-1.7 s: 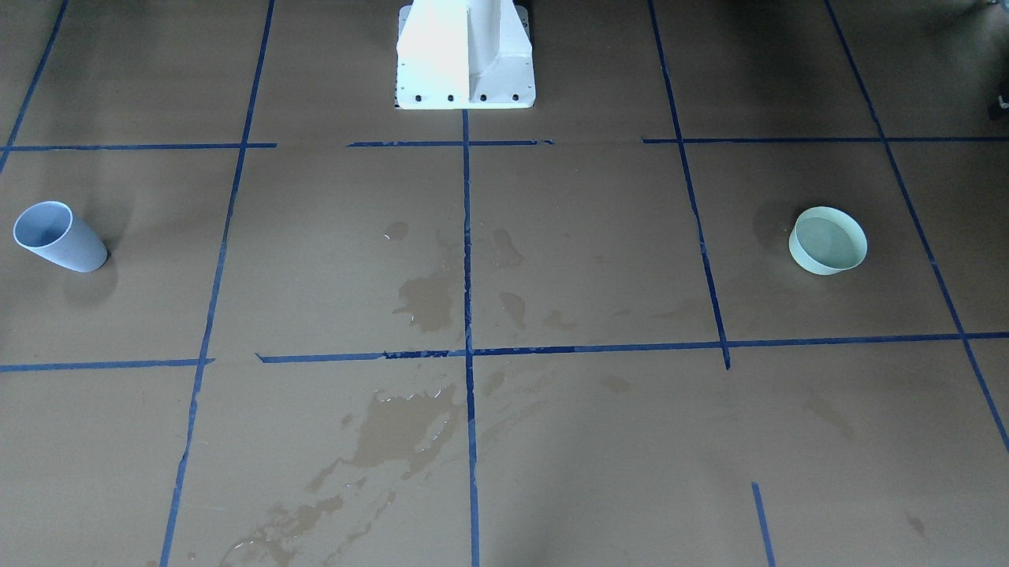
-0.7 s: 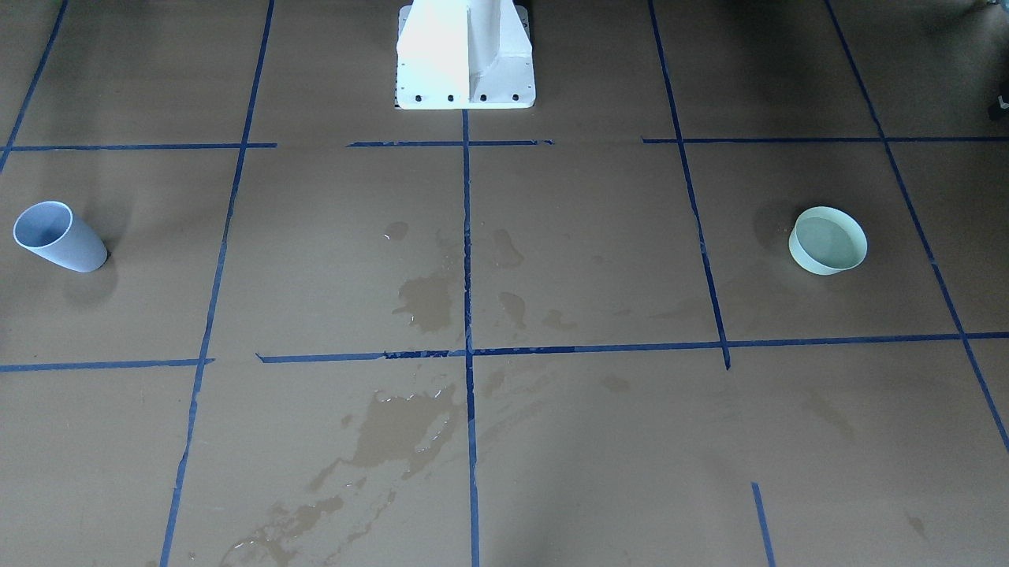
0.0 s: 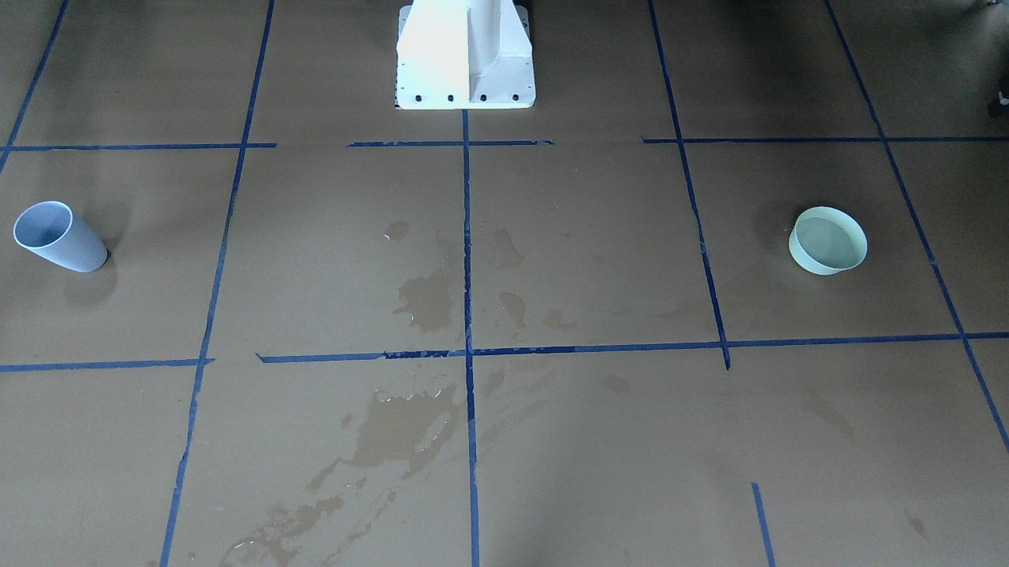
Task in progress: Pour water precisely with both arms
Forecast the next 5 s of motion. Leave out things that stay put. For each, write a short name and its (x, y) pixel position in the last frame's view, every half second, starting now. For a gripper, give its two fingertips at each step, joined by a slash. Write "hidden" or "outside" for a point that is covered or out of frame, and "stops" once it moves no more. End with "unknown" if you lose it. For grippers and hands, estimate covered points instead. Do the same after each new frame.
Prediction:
pale green bowl: (828, 241) (828, 241) (828, 241) (828, 241) (828, 241) (828, 241) (828, 240) (829, 239) (795, 242) (757, 246) (689, 249)
robot's left gripper: outside/(991, 114) outside/(988, 114) outside/(972, 146) (955, 202)/(906, 203) (898, 214)/(851, 213) (884, 227)/(839, 226) (879, 232)/(839, 231) (860, 234)/(841, 233) (845, 236)/(843, 236) (784, 249)/(783, 249) (647, 240)/(645, 240)

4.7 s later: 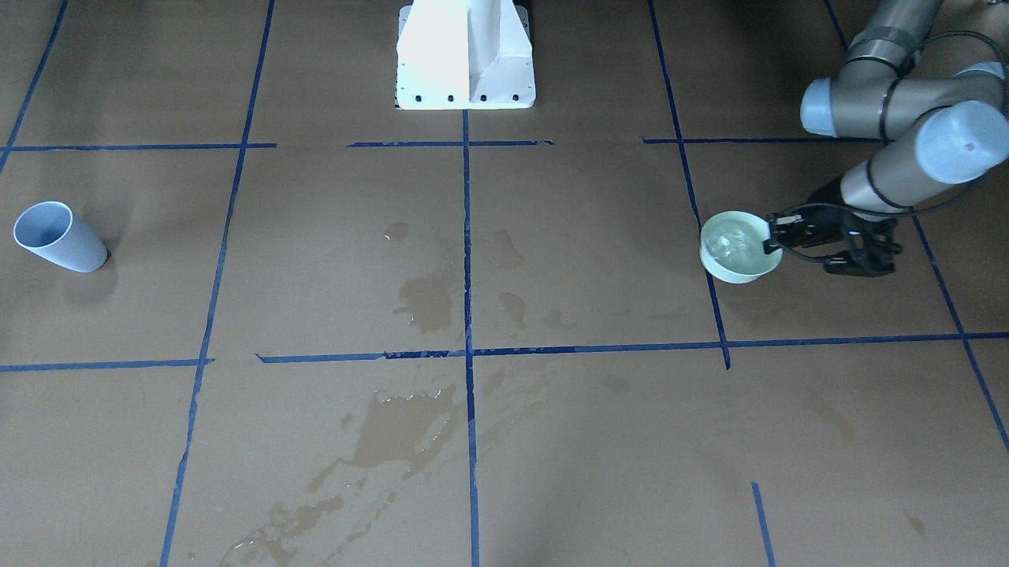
pale green bowl: (739, 247) (647, 250) (555, 252) (462, 255) stops
robot's left gripper: (728, 249)/(726, 249) (589, 234)/(587, 233) (513, 248)/(512, 248) (491, 257)/(490, 256) (498, 261)/(494, 261) (517, 259)/(487, 258) (537, 243)/(484, 238) (583, 219)/(530, 211) (622, 205)/(569, 196) (633, 201)/(580, 193) (639, 201)/(586, 193)
robot's right gripper: outside outside outside outside outside outside outside (18, 152)/outside (48, 164)/outside (96, 191)/(37, 195) (96, 199)/(36, 201)

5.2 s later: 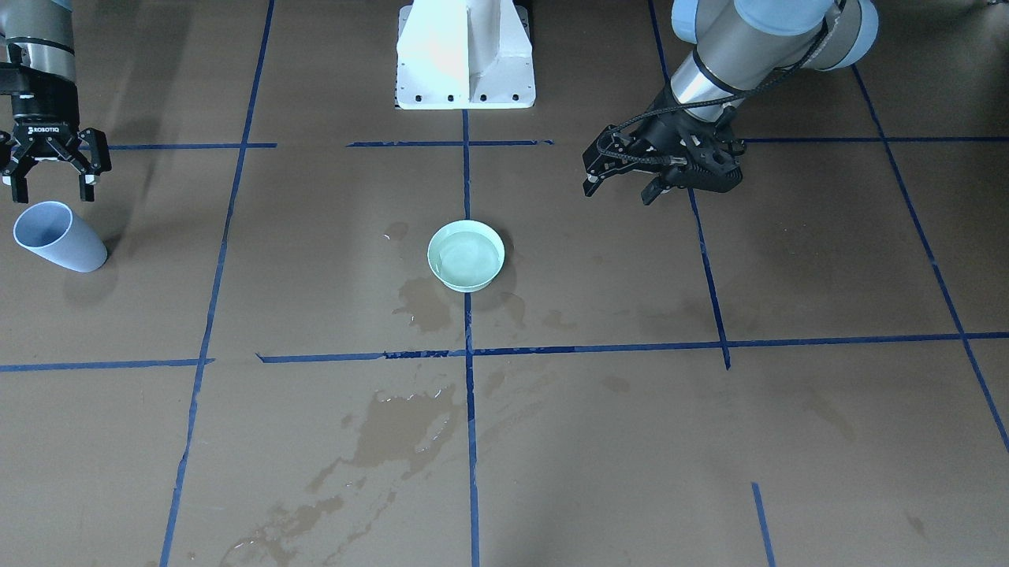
robot's right gripper: (85, 202)/(24, 203) (81, 208)/(21, 209) (86, 217)/(26, 217) (88, 220)/(28, 220) (98, 224)/(38, 225) (98, 227)/(37, 228) (88, 233)/(28, 234) (98, 242)/(37, 242) (91, 246)/(30, 245) (82, 251)/(19, 249) (84, 255)/(24, 253)

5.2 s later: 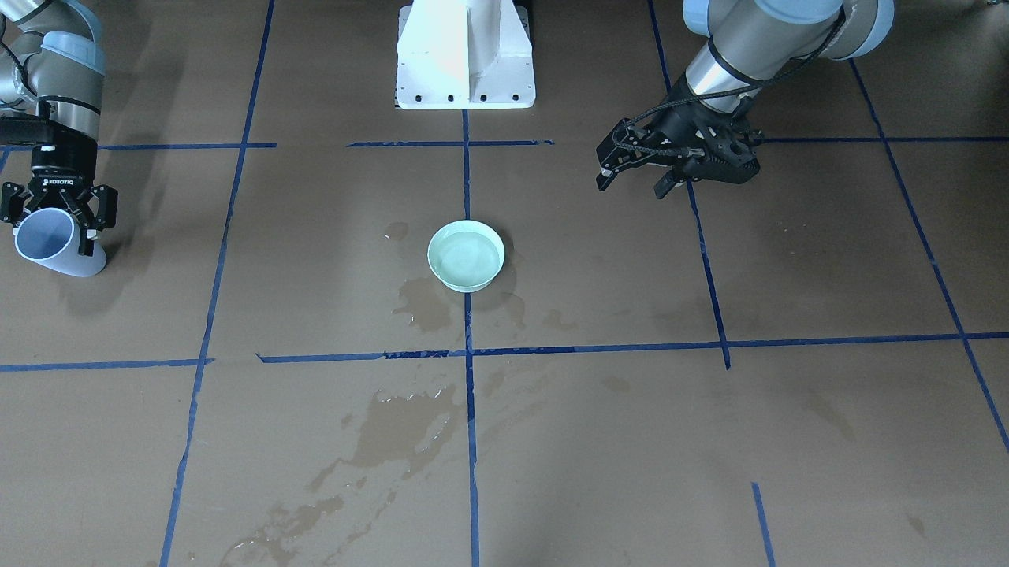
light blue cup: (60, 243) (105, 242) (151, 241) (205, 240) (278, 238) (338, 237) (362, 237) (376, 238) (381, 239) stops
robot's right gripper: (82, 257)/(29, 256) (89, 246)/(35, 249) (142, 243)/(83, 249) (245, 252)/(188, 262) (332, 251)/(277, 262) (378, 244)/(324, 255) (398, 247)/(345, 255) (402, 253)/(353, 254) (408, 256)/(364, 253) (414, 254)/(377, 249) (411, 253)/(384, 247)

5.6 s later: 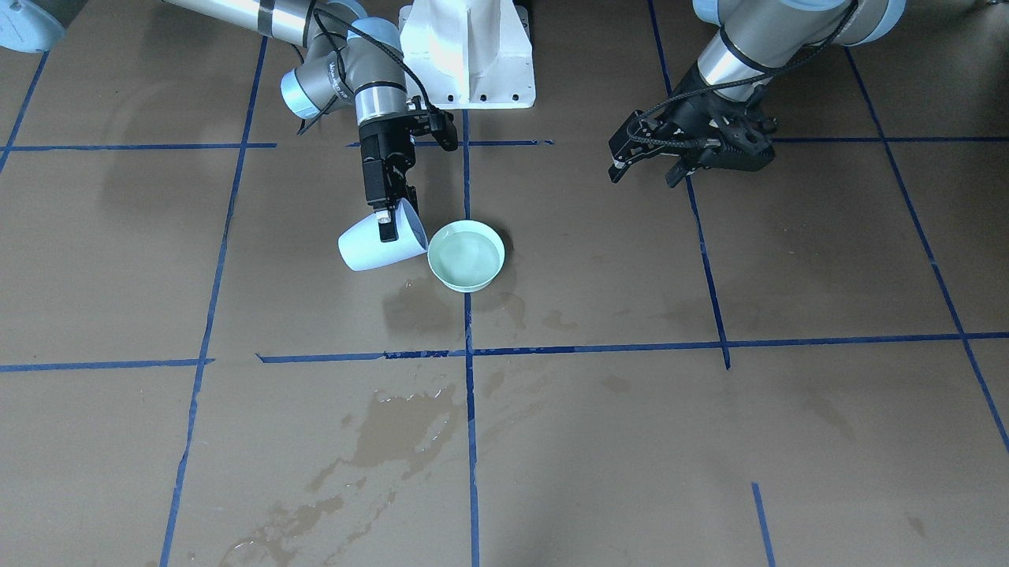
light blue cup: (385, 238) (390, 236) (395, 234) (397, 232) (399, 230) (402, 227) (405, 224) (408, 221) (388, 213) (322, 212) (220, 217)
robot's right gripper: (408, 254)/(390, 246) (411, 251)/(398, 242) (416, 251)/(410, 241) (411, 253)/(413, 241) (411, 251)/(420, 238) (415, 244)/(425, 230) (429, 241)/(423, 226) (434, 240)/(405, 228) (407, 229)/(357, 225) (336, 224)/(279, 223) (238, 227)/(179, 225)

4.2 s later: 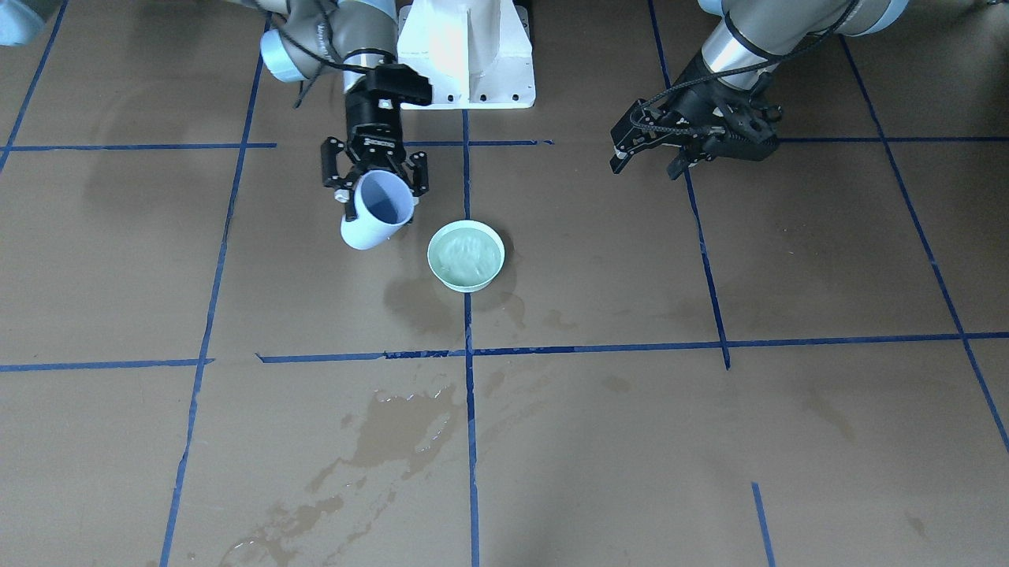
light blue cup: (378, 209) (276, 214) (174, 219) (90, 226) (46, 240) (45, 250) (47, 260) stops
robot's right gripper: (377, 225)/(323, 224) (292, 227)/(234, 224) (195, 224)/(136, 224) (112, 241)/(56, 241) (60, 259)/(5, 257) (62, 270)/(8, 268) (67, 278)/(13, 275) (66, 275)/(8, 274) (58, 271)/outside (54, 269)/outside (39, 267)/outside

